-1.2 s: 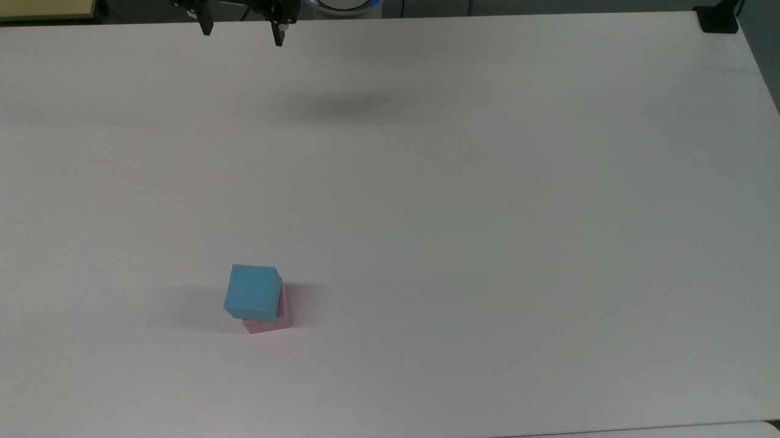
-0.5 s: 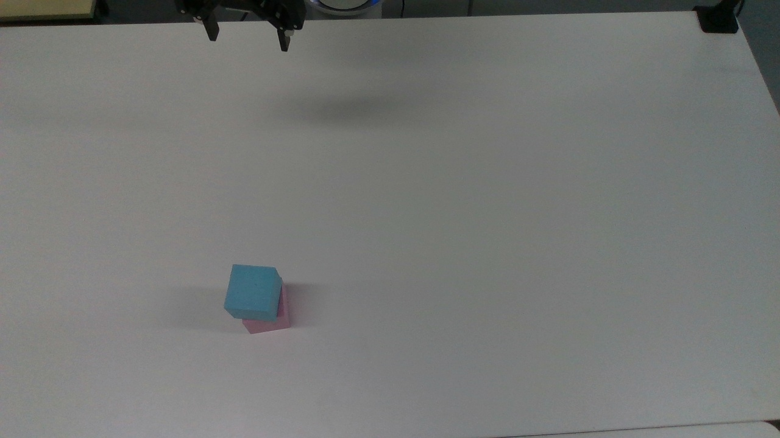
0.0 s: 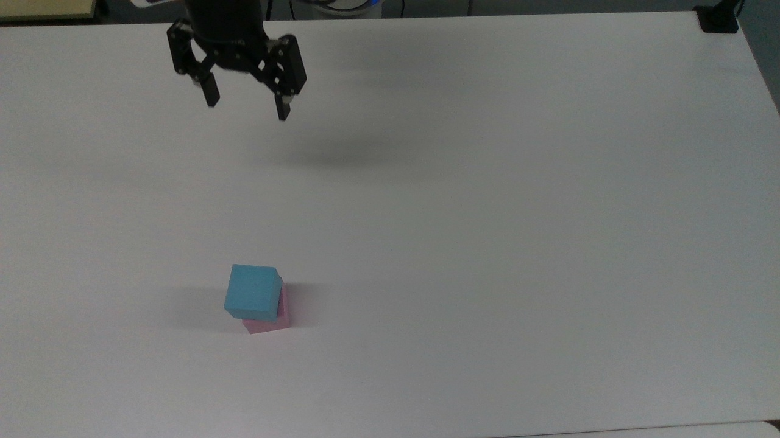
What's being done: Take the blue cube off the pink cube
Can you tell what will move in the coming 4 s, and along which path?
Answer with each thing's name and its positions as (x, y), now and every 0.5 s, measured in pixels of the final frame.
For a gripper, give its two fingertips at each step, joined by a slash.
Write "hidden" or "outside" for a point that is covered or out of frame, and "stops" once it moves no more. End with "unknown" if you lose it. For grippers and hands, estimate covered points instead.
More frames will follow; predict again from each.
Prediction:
blue cube: (253, 292) (253, 292) (253, 292) (244, 292) (167, 283) (91, 282) (89, 304) stops
gripper: (215, 107)/(280, 120) (221, 240)/(284, 255) (224, 270)/(285, 284) (234, 282)/(272, 291) (146, 265)/(187, 275) (71, 270)/(108, 280) (69, 288)/(110, 301) (43, 264)/(104, 287) (194, 133)/(255, 150)

